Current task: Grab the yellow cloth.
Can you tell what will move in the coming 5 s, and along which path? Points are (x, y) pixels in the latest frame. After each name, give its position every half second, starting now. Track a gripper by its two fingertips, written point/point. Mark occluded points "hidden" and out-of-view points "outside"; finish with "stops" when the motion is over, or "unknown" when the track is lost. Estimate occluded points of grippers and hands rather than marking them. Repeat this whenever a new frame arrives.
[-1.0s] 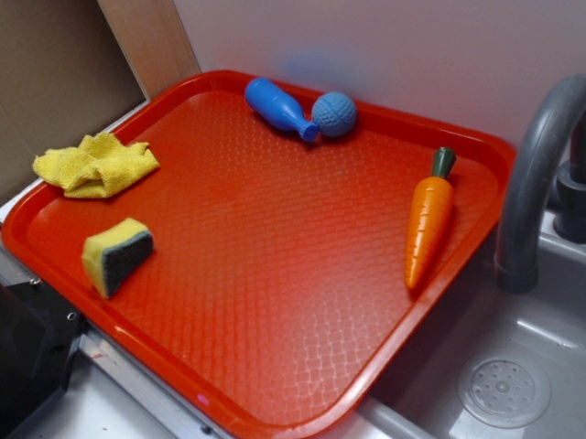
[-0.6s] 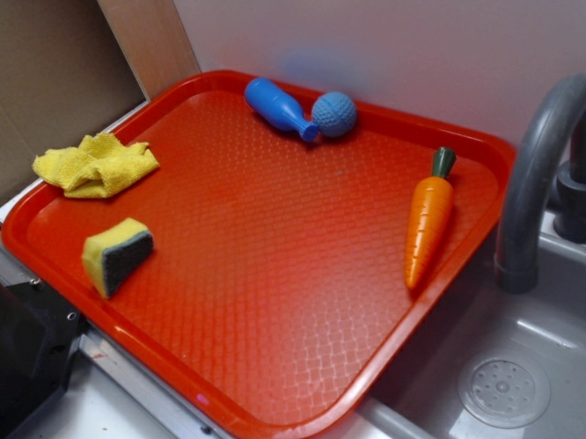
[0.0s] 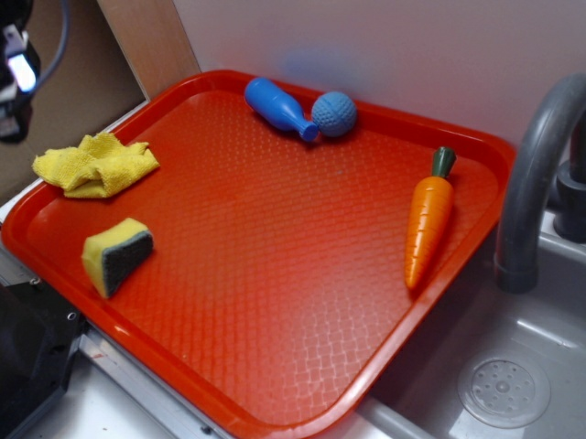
yellow cloth: (96, 166) (96, 166) (96, 166) (99, 161) (103, 152) stops
black robot gripper: (13, 139)/(24, 79) (32, 171)/(42, 108) (50, 204)/(60, 137) (78, 206)/(84, 154) (111, 189)/(111, 163) (102, 102)/(100, 93) (127, 69)/(125, 60) (86, 111)/(98, 71) (101, 159)/(120, 106) (89, 182)/(111, 127) (92, 197)/(111, 145)

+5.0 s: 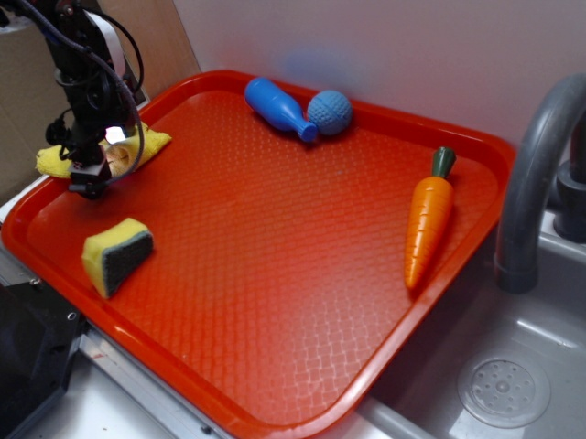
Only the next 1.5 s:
yellow cloth: (103, 152) (108, 151) (105, 107) (101, 64)
black robot gripper: (92, 197)/(111, 145) (110, 183)/(114, 164) (111, 126)/(112, 114) (109, 71)/(109, 60)

